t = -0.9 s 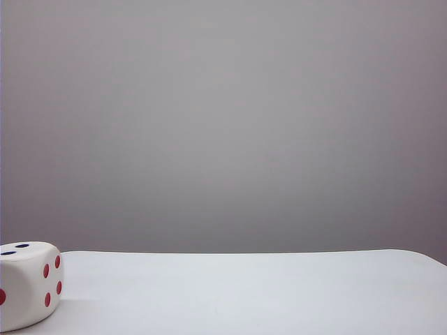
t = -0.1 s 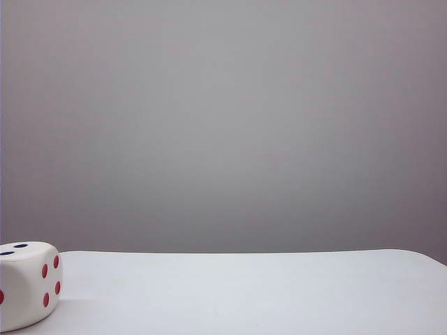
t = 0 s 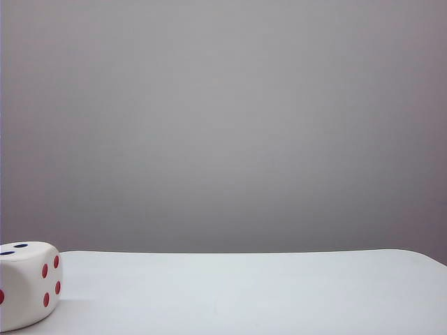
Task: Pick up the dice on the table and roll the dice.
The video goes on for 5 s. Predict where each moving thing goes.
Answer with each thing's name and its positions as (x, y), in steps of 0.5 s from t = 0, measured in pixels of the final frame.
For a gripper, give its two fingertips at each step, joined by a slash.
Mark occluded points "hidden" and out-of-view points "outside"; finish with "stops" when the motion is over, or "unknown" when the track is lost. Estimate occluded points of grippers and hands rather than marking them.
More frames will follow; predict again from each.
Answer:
large white dice: (20, 286) (20, 286) (20, 286) (20, 286) (21, 286) (47, 266) (97, 219) (233, 169) (231, 102) (229, 194) (200, 284)
robot's left gripper: outside outside outside outside outside outside outside (15, 30)/(15, 30) (54, 30)/(54, 30) (58, 16)/(58, 16) (67, 3)/(67, 3)
robot's right gripper: outside (251, 48)/(252, 48) (97, 139)/(126, 156) (42, 191)/(88, 214) (41, 209)/(94, 238) (15, 248)/(50, 269) (105, 194)/(110, 197) (230, 139)/(234, 141) (231, 71)/(234, 73) outside outside

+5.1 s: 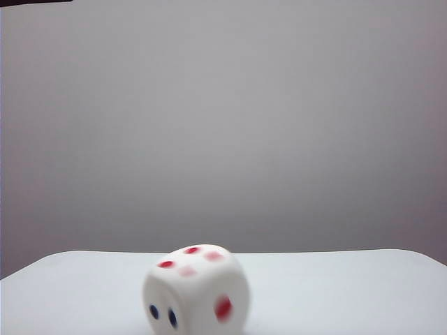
large white dice: (197, 295) (203, 301) stops
robot's left gripper: (68, 2)/(68, 2) (59, 11)/(59, 11) outside outside outside outside outside outside outside outside outside
robot's right gripper: outside outside (360, 4)/(375, 19) outside outside outside outside outside outside outside outside

